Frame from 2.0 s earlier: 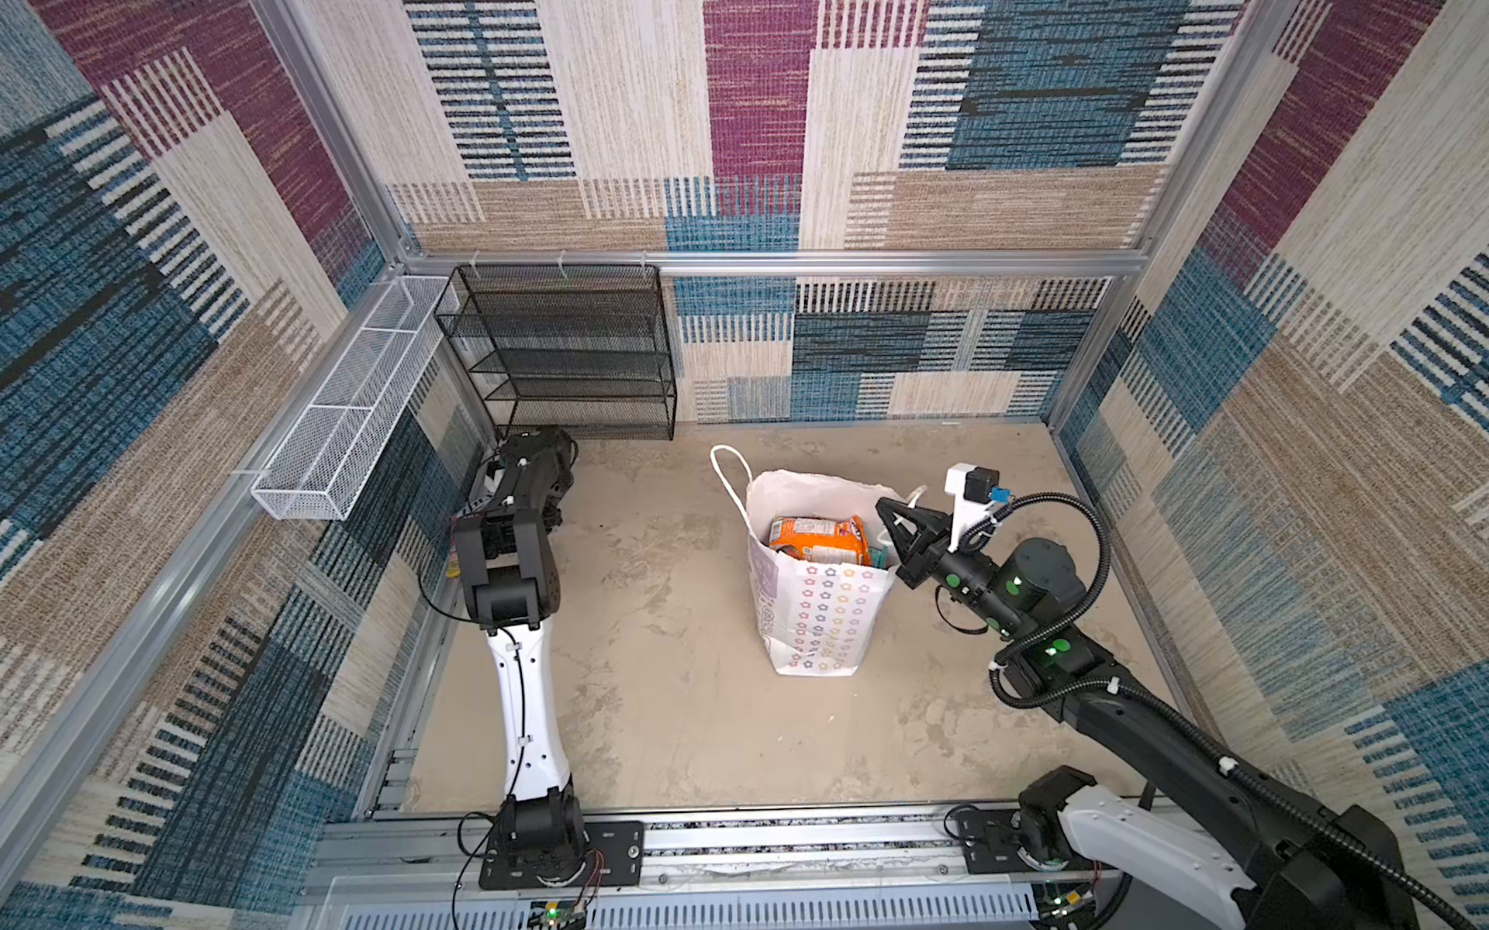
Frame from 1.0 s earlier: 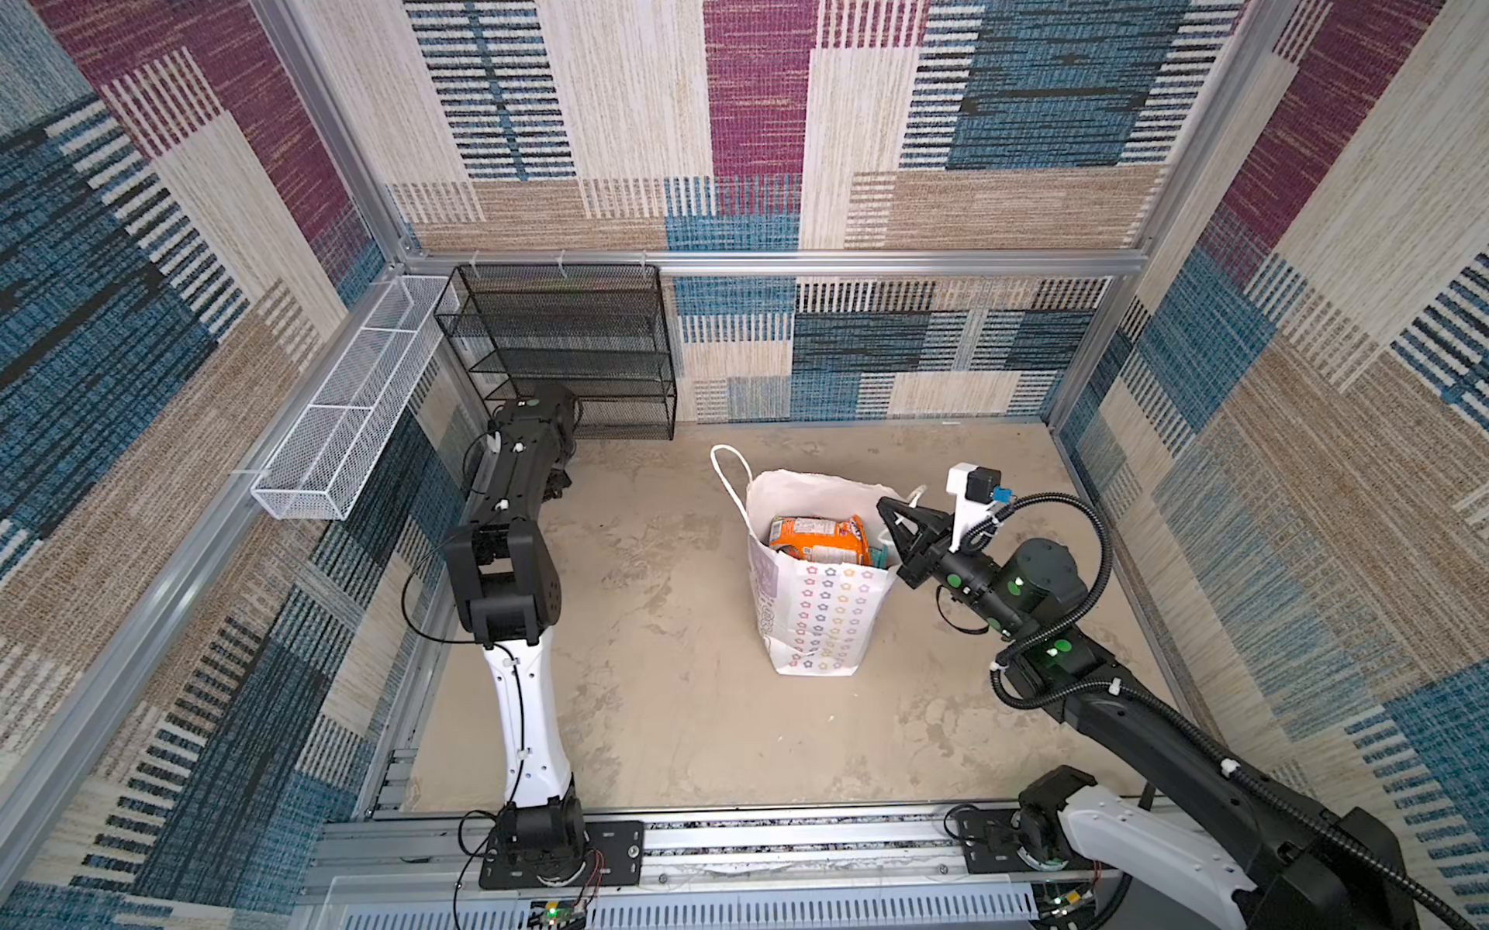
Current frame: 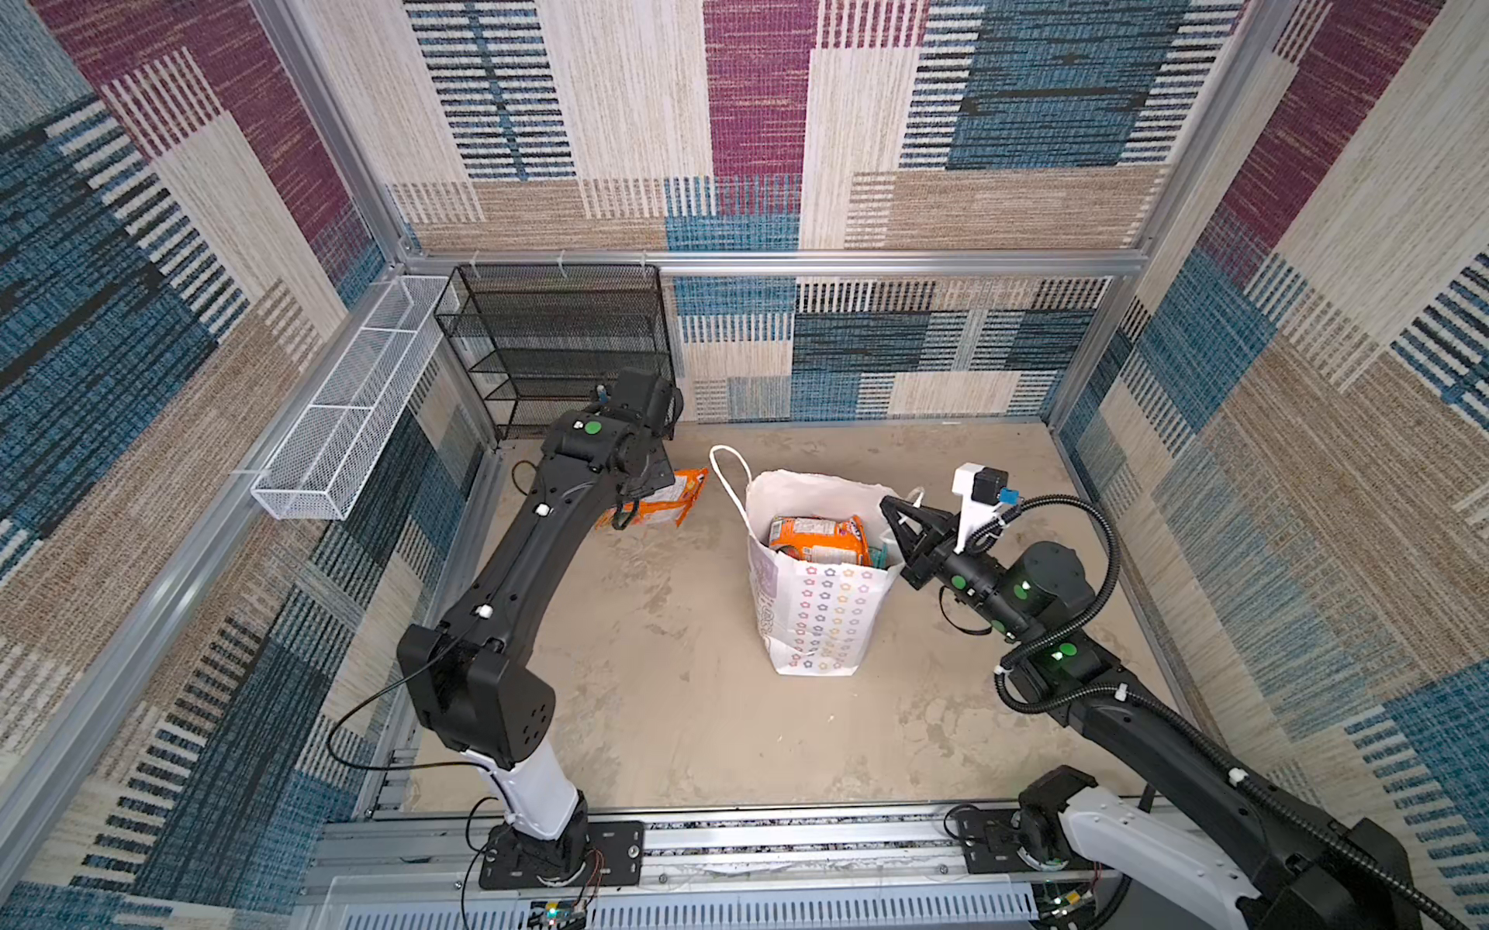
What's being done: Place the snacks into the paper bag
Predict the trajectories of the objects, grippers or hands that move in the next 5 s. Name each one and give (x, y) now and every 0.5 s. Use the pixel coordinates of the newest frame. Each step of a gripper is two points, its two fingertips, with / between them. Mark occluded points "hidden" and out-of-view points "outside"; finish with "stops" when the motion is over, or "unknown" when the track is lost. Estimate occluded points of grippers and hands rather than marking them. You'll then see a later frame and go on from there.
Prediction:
orange snack packet: (654, 500) (669, 479) (714, 431) (792, 427) (830, 459) (835, 519) (843, 549) (835, 545) (836, 524) (835, 528) (832, 542)
robot's left gripper: (632, 482)/(634, 481) (617, 453)/(618, 452) (669, 373)/(671, 372) (786, 380)/(787, 380) (821, 405)/(823, 406) (835, 472)/(837, 472) (818, 510)/(820, 510) (785, 508)/(787, 507) (821, 451)/(823, 451) (804, 487)/(805, 486) (802, 507)/(804, 507)

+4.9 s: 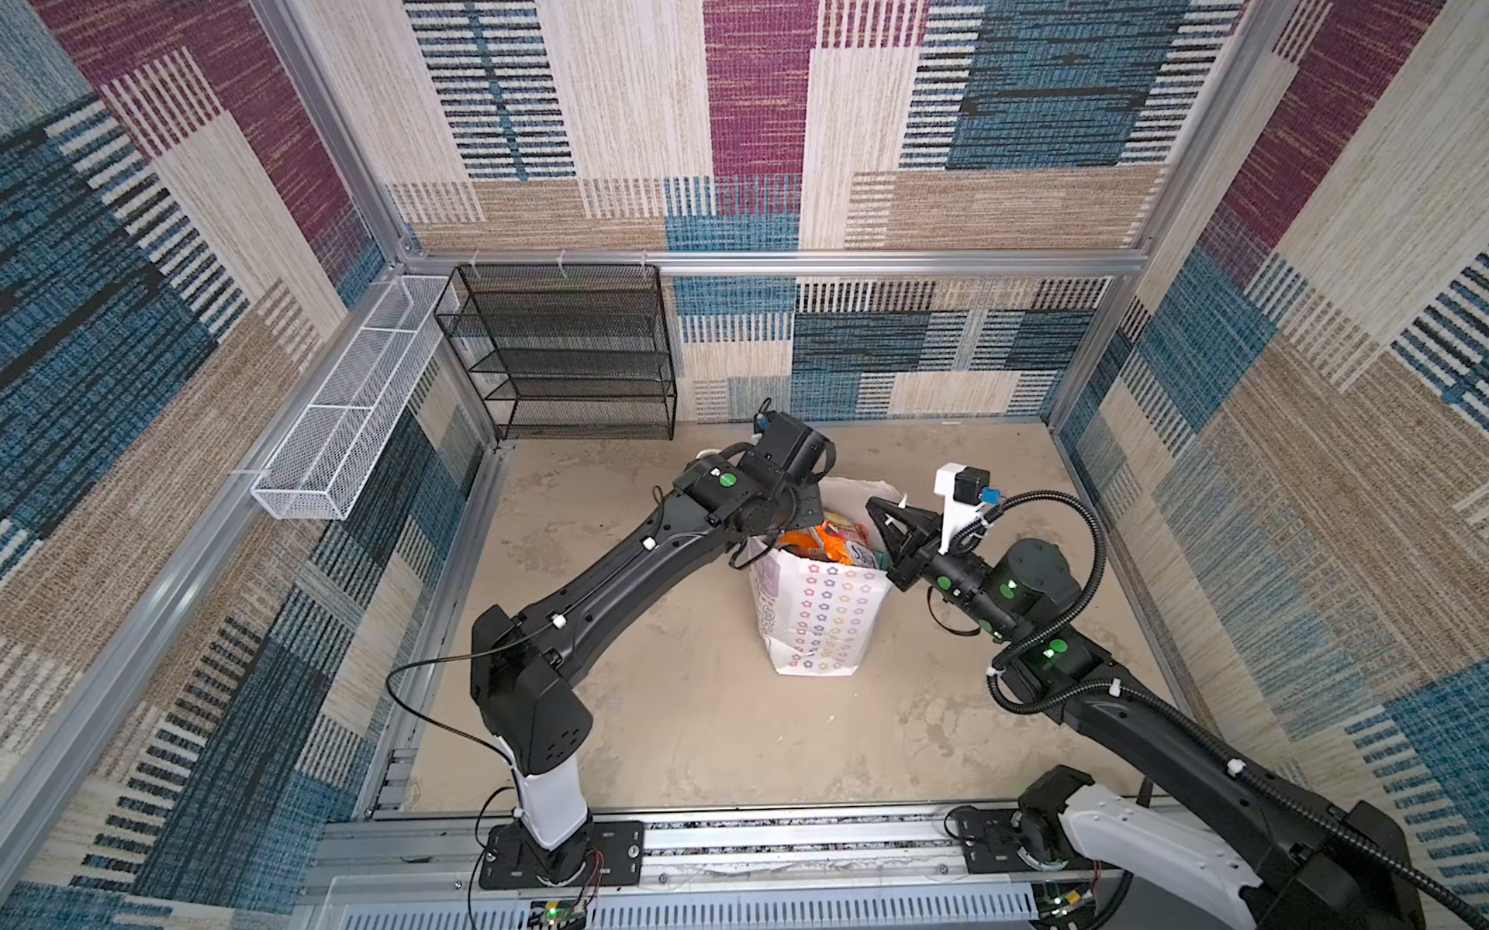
orange snack packet: (833, 542) (829, 542) (831, 547) (834, 551) (827, 548) (818, 546) (820, 549) (822, 551) (813, 546) (784, 531) (759, 551)
white patterned paper bag: (819, 577) (819, 577) (819, 577) (819, 577) (819, 577) (816, 575) (819, 574) (820, 574) (814, 570) (786, 561) (763, 578)
robot's left gripper: (797, 506)/(799, 505) (786, 486)/(807, 483) (841, 515)/(857, 517) (836, 558)/(851, 560) (837, 490)/(861, 493) (678, 477)/(738, 478) (709, 468)/(731, 464) (708, 472)/(726, 467) (733, 450)/(735, 449) (739, 441)/(741, 441) (708, 470)/(710, 469)
robot's right gripper: (868, 503)/(870, 503) (869, 503)/(870, 502) (869, 503)/(870, 502) (867, 503)/(868, 503) (870, 501)/(871, 501) (873, 498)/(874, 497) (894, 502)/(897, 500) (894, 505)/(896, 503) (897, 500)/(898, 500) (832, 416)/(832, 415) (819, 452)/(820, 452)

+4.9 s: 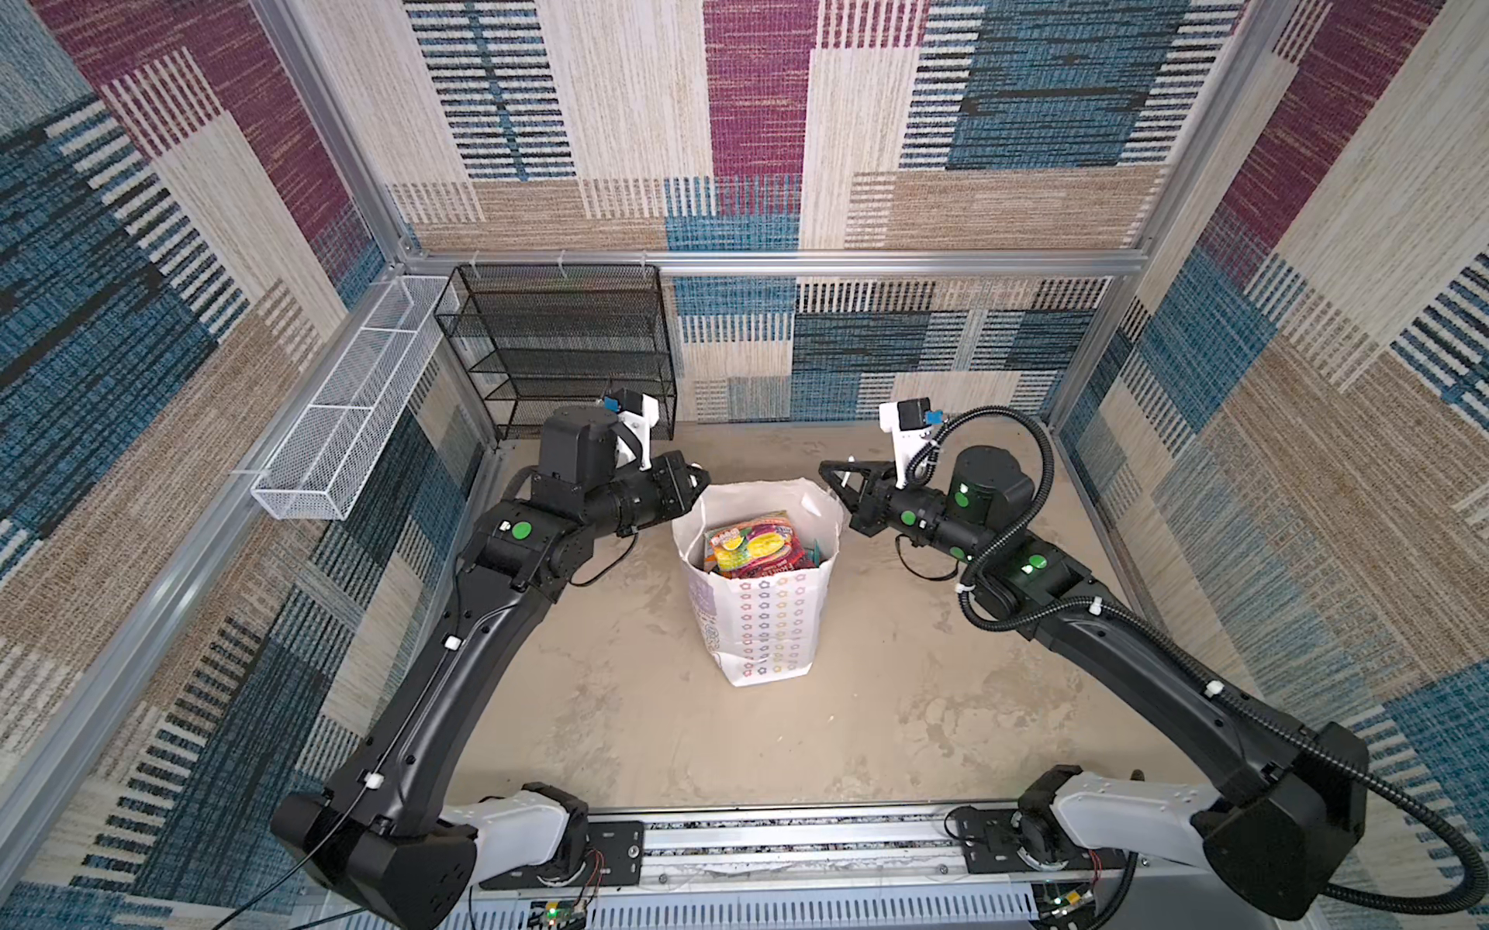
robot's left gripper: (708, 478)/(710, 478) (704, 499)/(705, 498) (688, 494)/(694, 491) (647, 477)/(684, 468) (571, 554)/(634, 539) (534, 612)/(598, 579) (504, 613)/(563, 579) (519, 589)/(578, 568) (541, 569)/(599, 556) stops
robot's right gripper: (822, 466)/(823, 466) (832, 483)/(833, 483) (840, 472)/(856, 470) (873, 440)/(921, 450) (930, 469)/(991, 482) (977, 512)/(1040, 533) (985, 545)/(1047, 561) (973, 543)/(1036, 549) (963, 538)/(1023, 540) (952, 542)/(1010, 538) (950, 544)/(1007, 538)

